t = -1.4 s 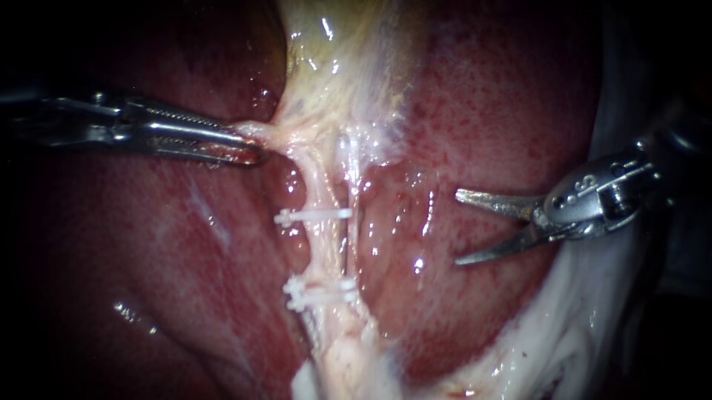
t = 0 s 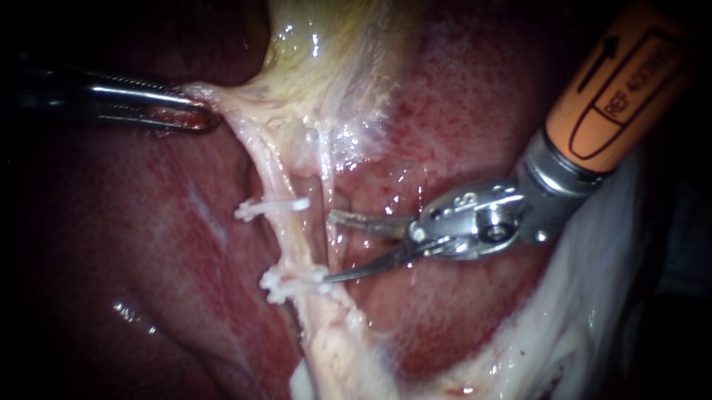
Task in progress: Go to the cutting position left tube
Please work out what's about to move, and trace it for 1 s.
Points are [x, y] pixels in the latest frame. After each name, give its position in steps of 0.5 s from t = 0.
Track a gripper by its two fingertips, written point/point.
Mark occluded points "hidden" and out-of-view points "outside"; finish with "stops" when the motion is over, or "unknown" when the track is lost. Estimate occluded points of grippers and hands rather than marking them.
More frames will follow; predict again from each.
pale duct with white clips: [287, 223] [279, 220] [273, 218]
left gripper (forceps): [216, 111]/[211, 124] [207, 106]/[202, 118] [199, 103]/[193, 116]
right gripper (scissors): [330, 216]/[325, 280] [307, 220]/[302, 278] [294, 226]/[289, 280]

